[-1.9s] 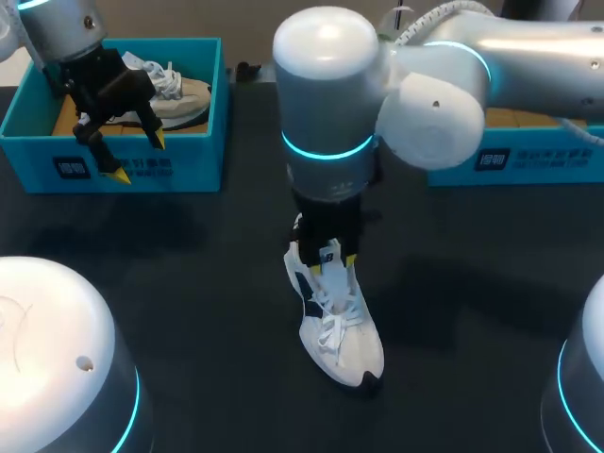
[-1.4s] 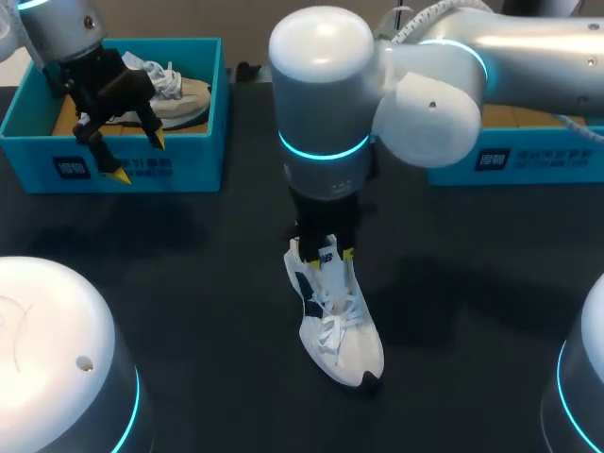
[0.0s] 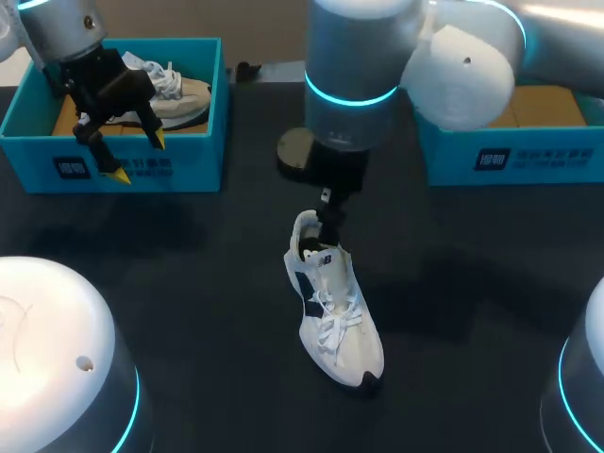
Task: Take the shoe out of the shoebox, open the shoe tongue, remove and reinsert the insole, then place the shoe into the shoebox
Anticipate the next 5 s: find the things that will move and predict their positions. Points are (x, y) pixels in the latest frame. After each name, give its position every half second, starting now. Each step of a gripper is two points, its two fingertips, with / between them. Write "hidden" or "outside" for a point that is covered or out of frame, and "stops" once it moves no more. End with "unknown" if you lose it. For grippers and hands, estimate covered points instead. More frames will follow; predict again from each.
white New Balance sneaker: (334, 303) (334, 303) (334, 303) (334, 303) (334, 303) (334, 303) (334, 303) (334, 302) (337, 299) (344, 285) (362, 255)
robot's right gripper: (330, 246)/(341, 203) (334, 234)/(328, 190) (322, 233)/(312, 190) (317, 236)/(307, 196) (314, 245)/(303, 206) (316, 250)/(306, 216) (314, 243)/(309, 226) (313, 247)/(307, 225) (309, 238)/(307, 231) (315, 224)/(314, 219) (339, 187)/(338, 182)

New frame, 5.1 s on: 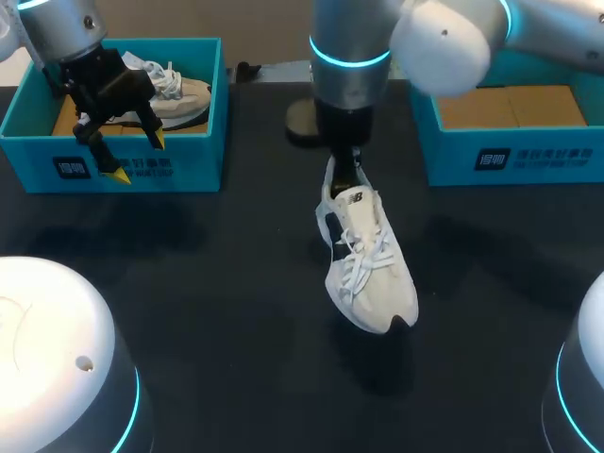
white New Balance sneaker: (366, 248) (373, 221) (389, 186) (410, 160) (480, 114) (514, 91) (546, 58) (568, 25) (585, 18) (591, 17) (582, 26)
robot's right gripper: (342, 183)/(341, 177) (345, 174)/(344, 168) (365, 127)/(365, 121) (384, 104)/(383, 99) (437, 59)/(436, 54) (479, 38)/(478, 33) outside outside outside outside outside

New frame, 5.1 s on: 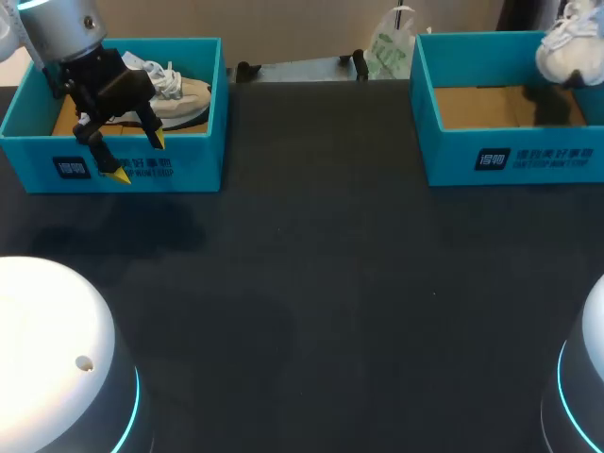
white New Balance sneaker: (579, 28) (556, 23) (550, 25) (546, 31) (543, 45) (540, 63) (537, 74) (537, 77) (535, 82) (534, 93) (533, 102)

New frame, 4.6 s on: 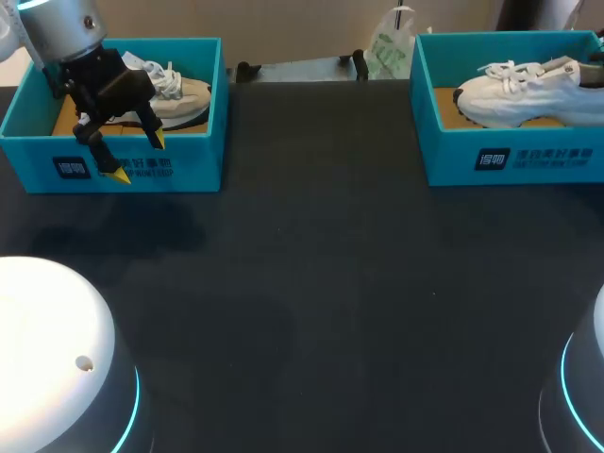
white New Balance sneaker: (534, 95) (533, 103) (531, 111) (524, 112) (520, 123) stops
robot's right gripper: outside outside outside (600, 119)/outside (592, 130)/(599, 130) (586, 139)/(592, 139) (582, 141)/(593, 140) (569, 135)/outside (567, 111)/outside (560, 99)/outside (544, 114)/(600, 114)

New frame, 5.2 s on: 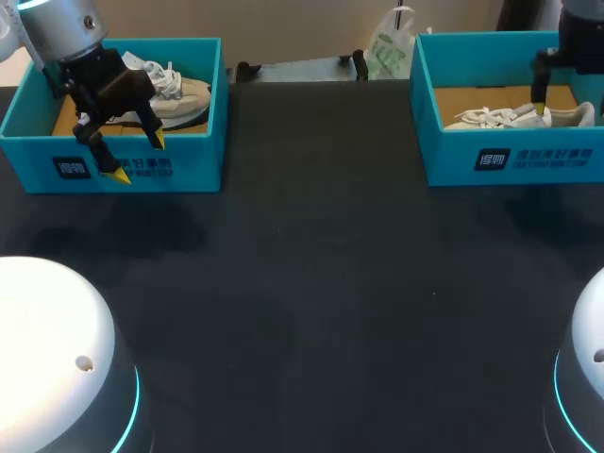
robot's left gripper: (157, 151)/(128, 182) (157, 151)/(128, 182) (157, 151)/(128, 182) (150, 133)/(118, 163) (123, 90)/(83, 116) (98, 63)/(54, 82) (101, 57)/(56, 74) (88, 46)/(42, 60) (81, 32)/(35, 43) (69, 27)/(23, 34) (69, 27)/(24, 30)

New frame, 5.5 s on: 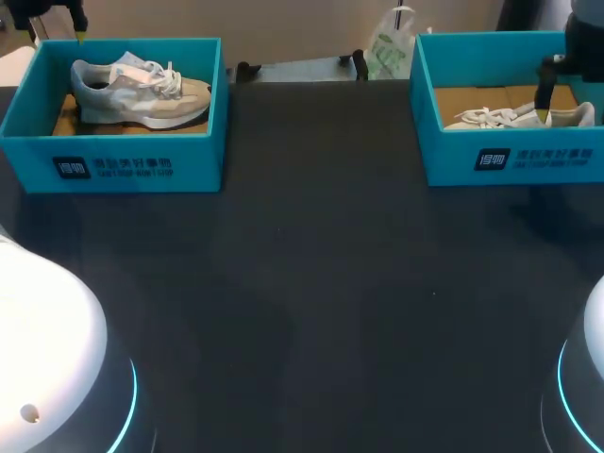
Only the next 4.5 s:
white and beige sneaker: (140, 93) (140, 93) (140, 93) (140, 93) (140, 93) (140, 93) (140, 93) (140, 91) (138, 82) (134, 67)
robot's left gripper: (79, 41)/(35, 40) (87, 53)/(45, 52) (90, 67)/(49, 66) (98, 74)/(59, 73) (96, 83)/(63, 81) (97, 92)/(64, 90) (97, 96)/(67, 94) (84, 97)/(76, 96) (79, 86)/(72, 86) (74, 68)/(67, 67)

